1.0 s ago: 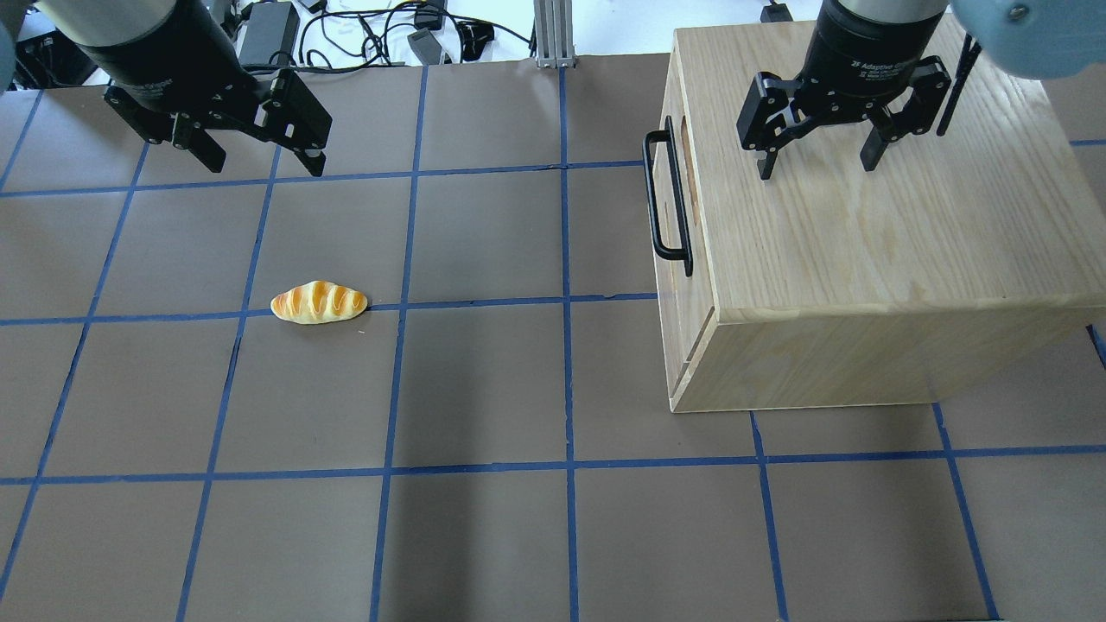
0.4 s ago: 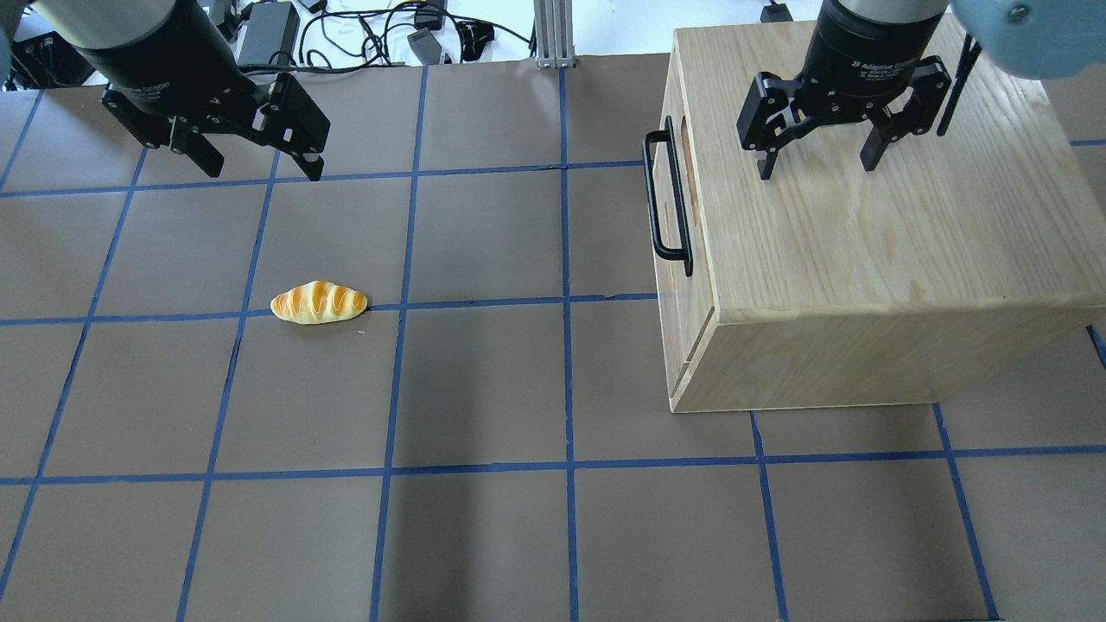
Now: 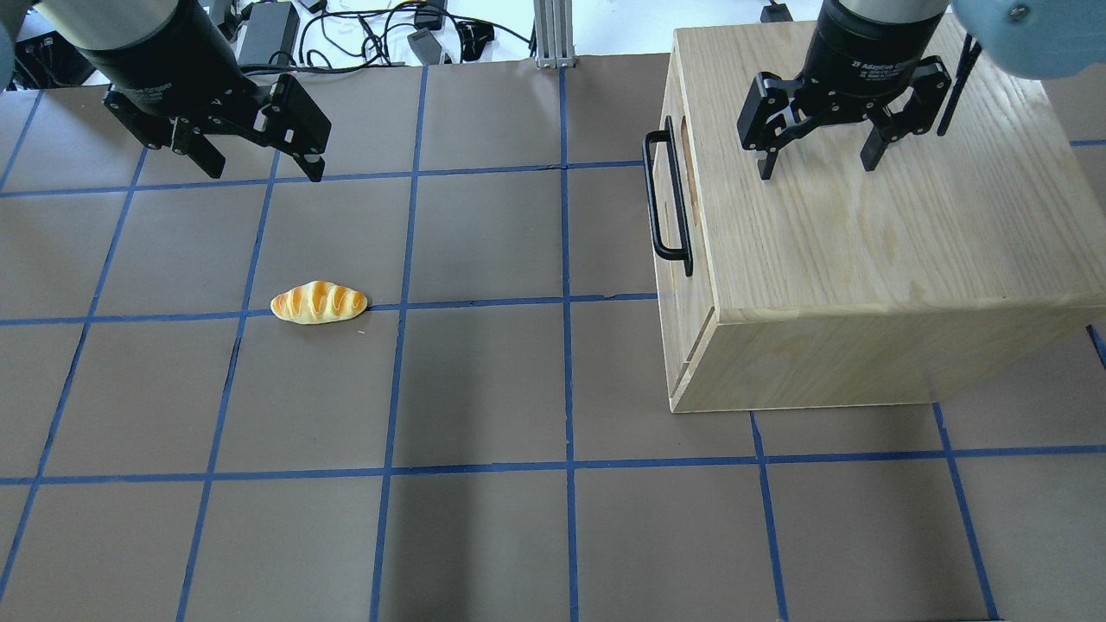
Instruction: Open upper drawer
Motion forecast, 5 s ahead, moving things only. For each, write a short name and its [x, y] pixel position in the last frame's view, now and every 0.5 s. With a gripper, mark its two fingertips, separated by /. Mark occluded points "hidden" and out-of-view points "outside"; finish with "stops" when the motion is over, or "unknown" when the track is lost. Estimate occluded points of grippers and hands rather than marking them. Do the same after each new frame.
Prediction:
wooden upper drawer with black handle: [826, 204] [826, 204] [826, 204] [826, 204] [826, 204] [826, 204] [826, 204] [826, 204] [826, 204] [819, 204] [801, 204]
robot's left gripper: [224, 171]/[317, 174] [224, 177]/[316, 180] [250, 179]/[339, 171] [393, 168]/[471, 147] [541, 183]/[614, 153] [580, 201]/[652, 173] [588, 209]/[660, 182] [594, 216]/[666, 191] [590, 224]/[662, 202] [584, 224]/[656, 205] [563, 215]/[635, 200]

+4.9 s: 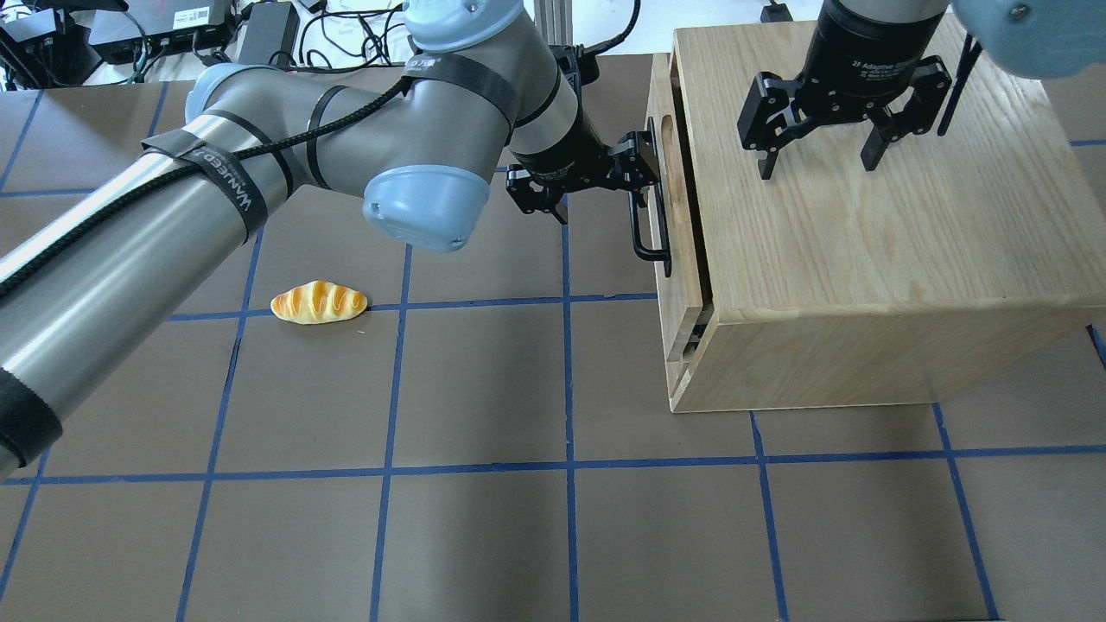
wooden upper drawer with black handle: [805, 204] [774, 206] [745, 207] [707, 208] [670, 209] [634, 210] [616, 211] stops
robot's left gripper: [567, 216]/[638, 201] [536, 203]/[607, 189] [508, 206]/[577, 193] [472, 210]/[541, 196] [436, 208]/[504, 194] [404, 209]/[470, 196] [372, 205]/[439, 190] [285, 187]/[362, 171] [197, 172]/[293, 168] [194, 154]/[293, 155] [194, 146]/[293, 147]

